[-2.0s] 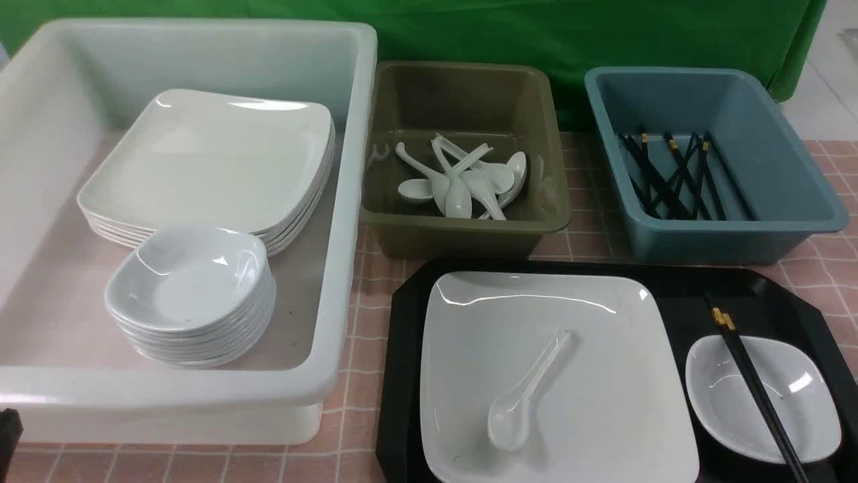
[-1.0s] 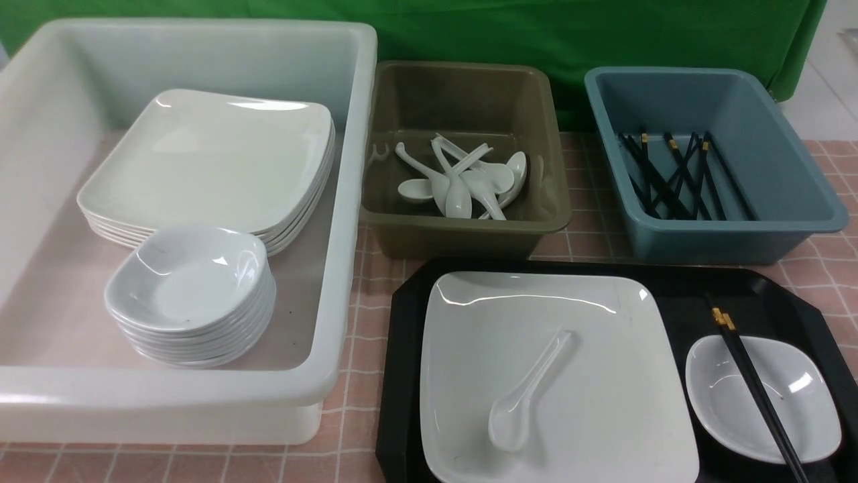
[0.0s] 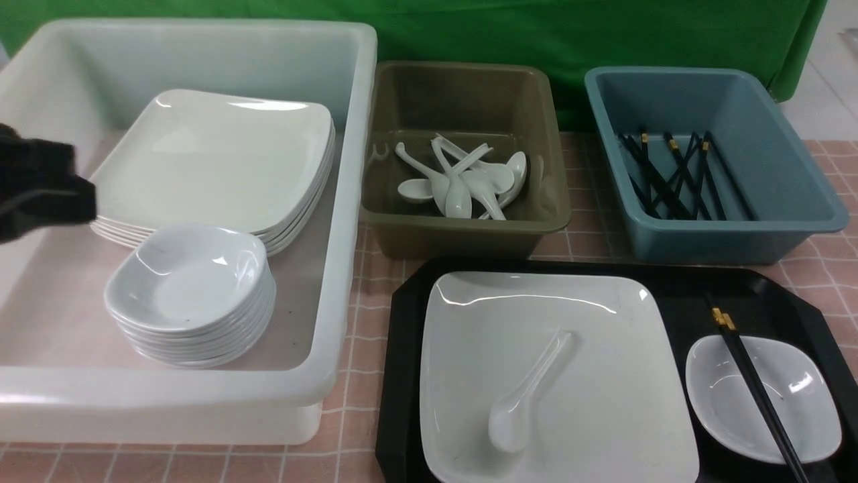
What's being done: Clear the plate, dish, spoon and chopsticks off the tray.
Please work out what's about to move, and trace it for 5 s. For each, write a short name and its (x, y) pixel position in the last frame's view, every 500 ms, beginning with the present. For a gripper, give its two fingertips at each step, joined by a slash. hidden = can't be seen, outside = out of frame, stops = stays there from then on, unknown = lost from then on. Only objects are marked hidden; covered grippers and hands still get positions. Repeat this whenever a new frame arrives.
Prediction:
black chopsticks with gold bands: (759, 392) (759, 392) (759, 392) (762, 392) (780, 339) (783, 121) (726, 117) (720, 176) stops
robot's left gripper: (66, 191)/(71, 190) (411, 280)/(412, 280) (568, 284)/(568, 284) (567, 282)/(567, 282) (577, 258)/(578, 258) (636, 15)/(637, 15) (553, 136)/(554, 137) (529, 226)/(530, 226) (545, 331)/(554, 336) (525, 337)/(570, 369) (551, 371)/(554, 374)
robot's right gripper: outside outside (735, 333)/(783, 325) (733, 372)/(757, 369) (750, 340)/(766, 338) (799, 5)/(818, 6) (724, 77)/(738, 79) (747, 68)/(780, 71) outside outside outside

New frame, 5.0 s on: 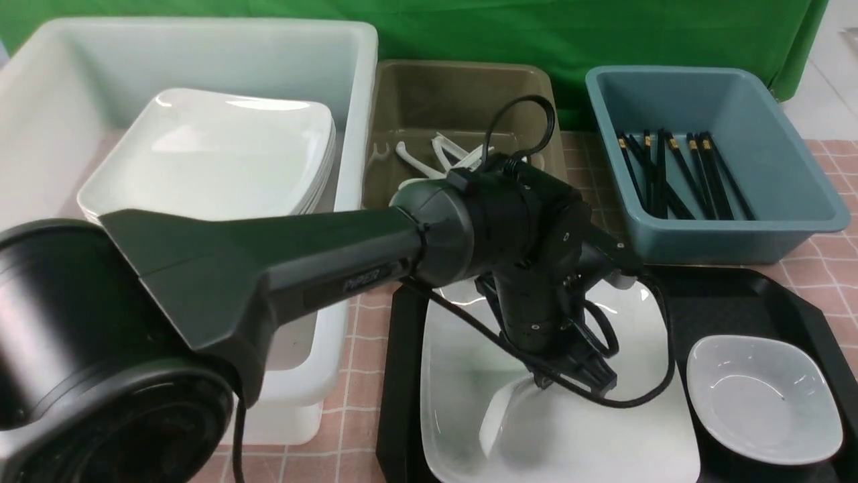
white soup spoon: (516, 400) (496, 99) (459, 108) (466, 154) hidden hidden hidden hidden hidden hidden hidden
small white dish: (764, 398) (764, 398) (764, 398) (764, 398) (764, 398) (764, 398) (782, 338) (799, 278) (584, 205) (385, 239) (185, 274)
robot's left gripper: (551, 371)/(554, 374) (529, 47)/(533, 48) (473, 76)/(487, 81) (467, 93)/(477, 95) (539, 263)/(540, 263) (550, 301)/(551, 302) (574, 270)/(575, 270) (491, 164)/(492, 165) (88, 39)/(90, 39) outside/(0, 131) outside
robot's right gripper: outside (855, 160)/outside (767, 94)/(770, 93) (799, 271)/(802, 269) (751, 412)/(784, 364) (720, 435)/(751, 388) (720, 419)/(734, 396) (773, 257)/(780, 251) (410, 66)/(417, 59) (176, 210)/(181, 202) (181, 242)/(217, 203)

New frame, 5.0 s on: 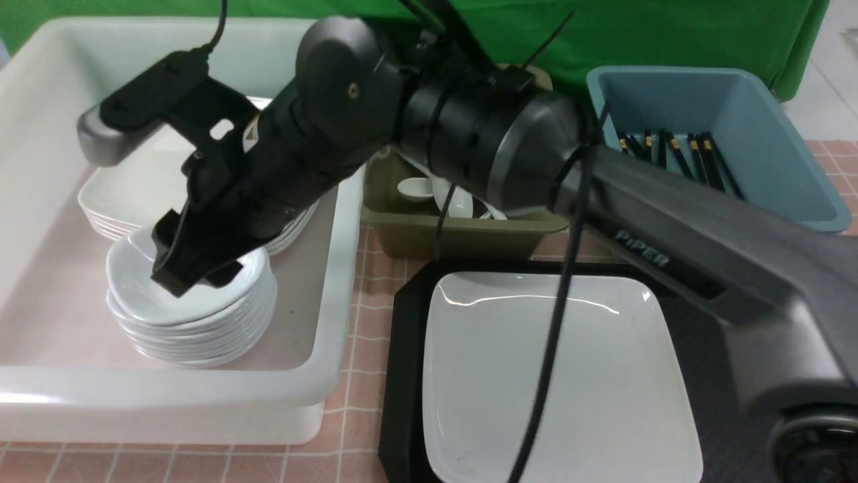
white square plate: (556, 380) (556, 380) (556, 380) (556, 380) (564, 378) (591, 321) (511, 163) (316, 53) (189, 83) (191, 72) (199, 89)
robot's left gripper: outside (229, 167)/(230, 167) (421, 256)/(422, 256) (451, 268)/(452, 269) (449, 272)/(450, 272) (392, 224)/(394, 225) (164, 129)/(165, 129) outside outside outside (6, 66)/(8, 66)
robot's right gripper: (181, 242)/(217, 203) (618, 77)/(621, 75) (705, 308)/(740, 308) (648, 312)/(683, 310) (645, 311)/(661, 310) (717, 216)/(723, 214) (727, 10)/(734, 11) outside outside outside outside

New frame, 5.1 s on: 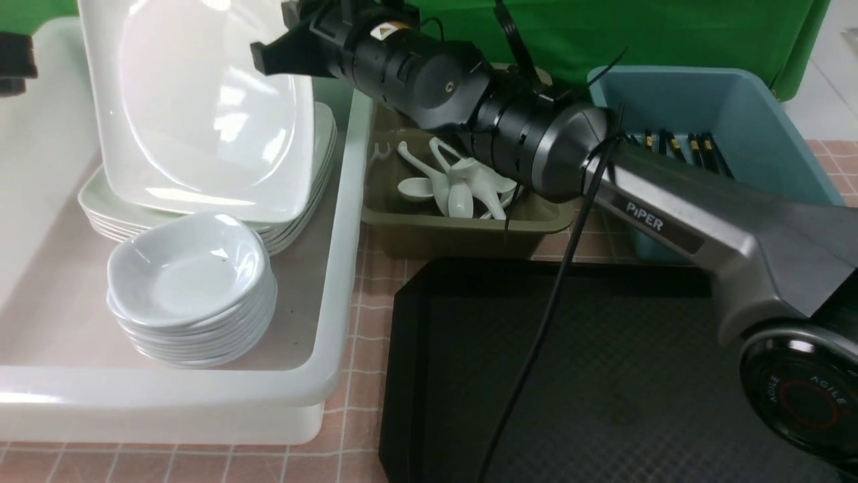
white square plate: (201, 94) (214, 156) (194, 160) (202, 161) stops
robot's left gripper: (6, 66)/(8, 66) (6, 66)/(8, 66) (33, 111)/(35, 111) (112, 228)/(113, 229) (119, 255)/(120, 255) (85, 198)/(86, 198) (89, 232)/(91, 232) (84, 180)/(86, 180) outside outside outside
robot's right gripper: (315, 4)/(322, 2) (305, 8)/outside outside outside outside outside outside outside outside outside outside

